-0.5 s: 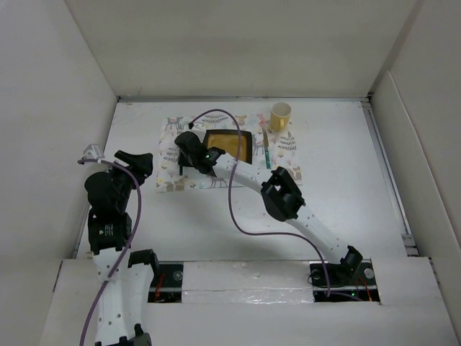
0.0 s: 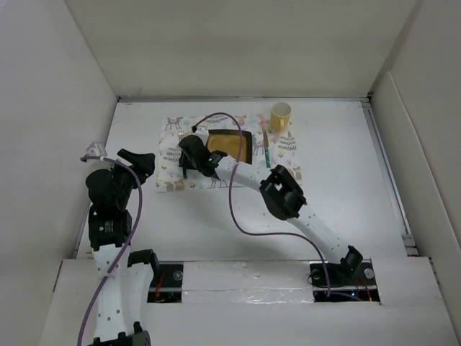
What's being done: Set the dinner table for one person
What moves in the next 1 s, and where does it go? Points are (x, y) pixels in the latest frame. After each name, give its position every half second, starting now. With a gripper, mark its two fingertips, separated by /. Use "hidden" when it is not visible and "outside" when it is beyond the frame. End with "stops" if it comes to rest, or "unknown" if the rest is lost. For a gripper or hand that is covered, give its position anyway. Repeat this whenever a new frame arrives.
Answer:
robot's left gripper: (139, 163)/(152, 154) (137, 161)/(154, 152) (136, 149)/(154, 143)
robot's right gripper: (181, 160)/(186, 161) (172, 143)/(194, 141) (274, 146)/(297, 135)

